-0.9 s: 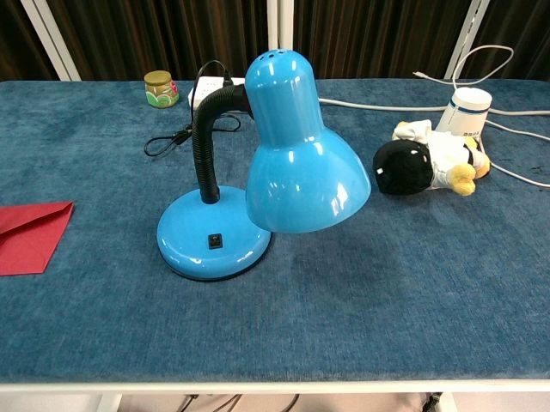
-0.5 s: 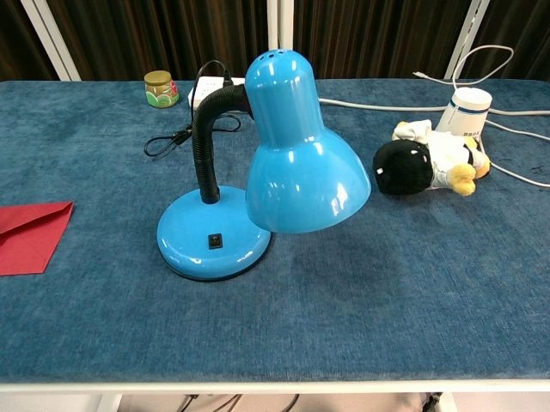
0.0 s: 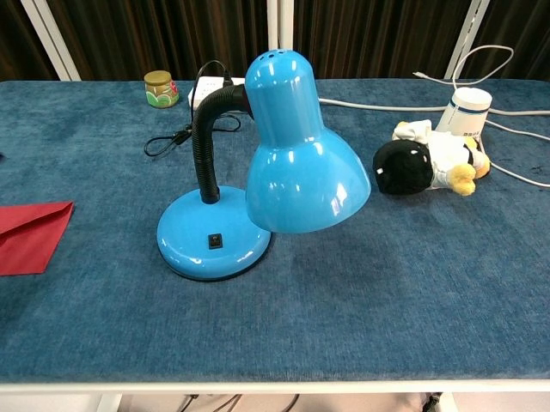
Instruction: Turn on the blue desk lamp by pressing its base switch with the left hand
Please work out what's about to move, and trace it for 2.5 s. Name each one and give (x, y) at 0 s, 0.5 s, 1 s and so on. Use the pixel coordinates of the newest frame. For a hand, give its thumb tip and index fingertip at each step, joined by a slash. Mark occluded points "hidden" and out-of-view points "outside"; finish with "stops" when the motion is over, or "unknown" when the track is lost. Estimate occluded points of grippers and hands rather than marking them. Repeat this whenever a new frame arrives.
left robot hand: outside (89, 305)/(153, 221) (146, 302)/(210, 227) (153, 311)/(215, 239) (155, 310)/(214, 245) (67, 269)/(119, 208)

